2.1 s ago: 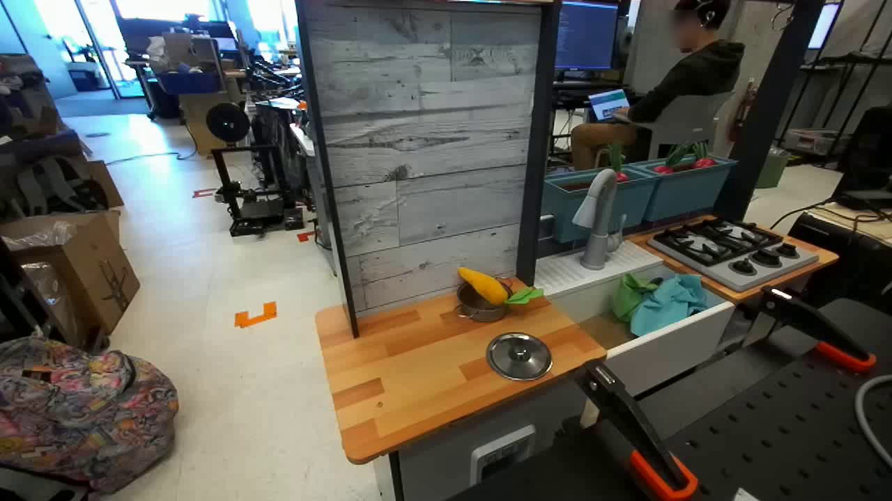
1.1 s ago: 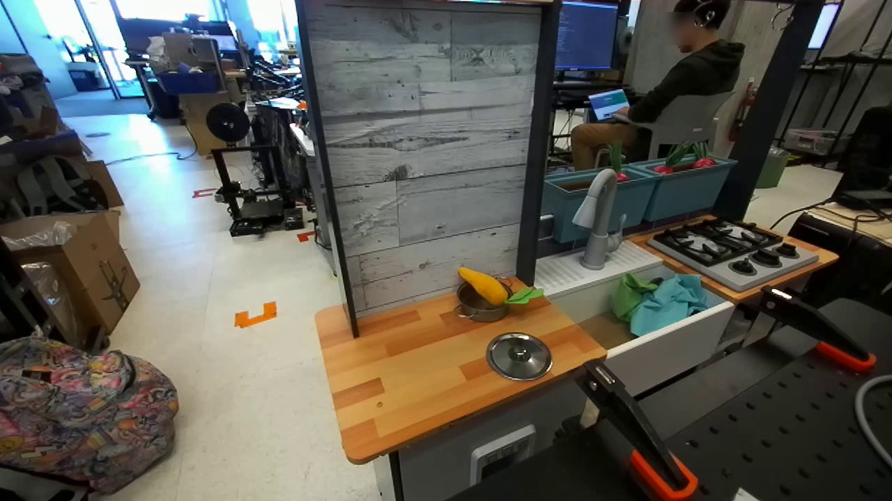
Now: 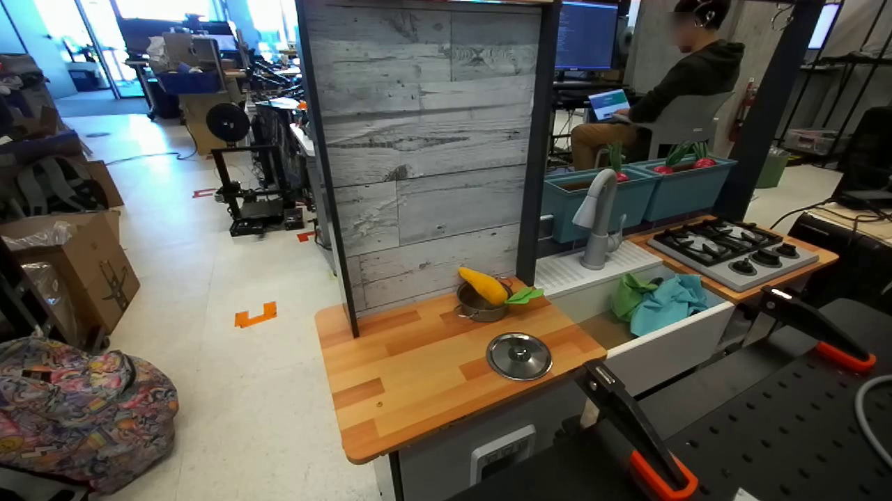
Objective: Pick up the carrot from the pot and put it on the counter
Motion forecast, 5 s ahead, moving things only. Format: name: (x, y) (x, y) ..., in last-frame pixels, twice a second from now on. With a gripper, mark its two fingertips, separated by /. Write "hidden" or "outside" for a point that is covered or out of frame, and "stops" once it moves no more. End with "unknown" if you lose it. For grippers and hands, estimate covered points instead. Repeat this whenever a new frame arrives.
gripper: outside (744, 167)/(663, 157) (733, 180)/(654, 171) (733, 180)/(654, 171) (733, 180)/(654, 171) (733, 180)/(654, 171) (733, 180)/(654, 171) (731, 181)/(651, 173) (640, 210)/(575, 204) (569, 269)/(516, 268) (543, 284)/(493, 284)

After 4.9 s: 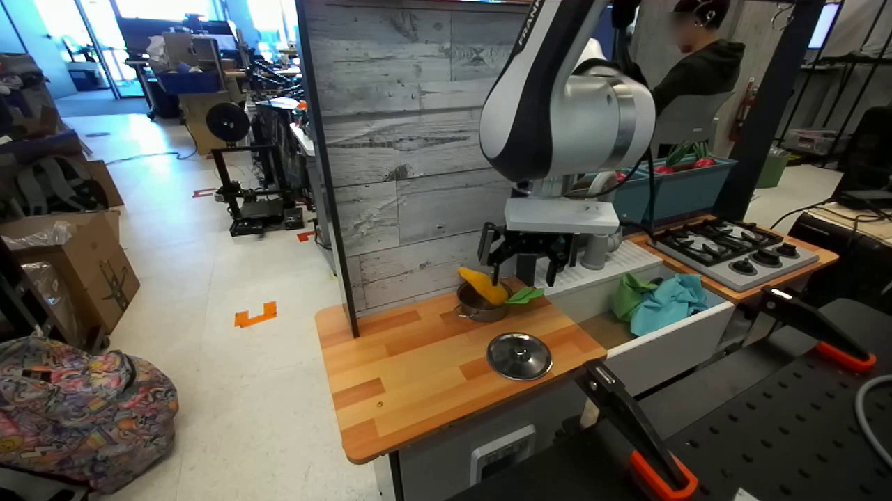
orange plush carrot with green leaves: (493, 289) (493, 289) (492, 288) (489, 286) (483, 284) (456, 294) (431, 305) (427, 322) (432, 350) (437, 359) (436, 359)
gripper: (548, 283)/(497, 283) (534, 285)/(490, 285) (518, 291)/(503, 291) (509, 290)/(509, 290) (491, 272)/(490, 272) (467, 256)/(466, 256) (441, 270)/(440, 270) (439, 288)/(438, 288) (450, 338)/(450, 338) (473, 351)/(443, 357) (477, 335)/(419, 350)

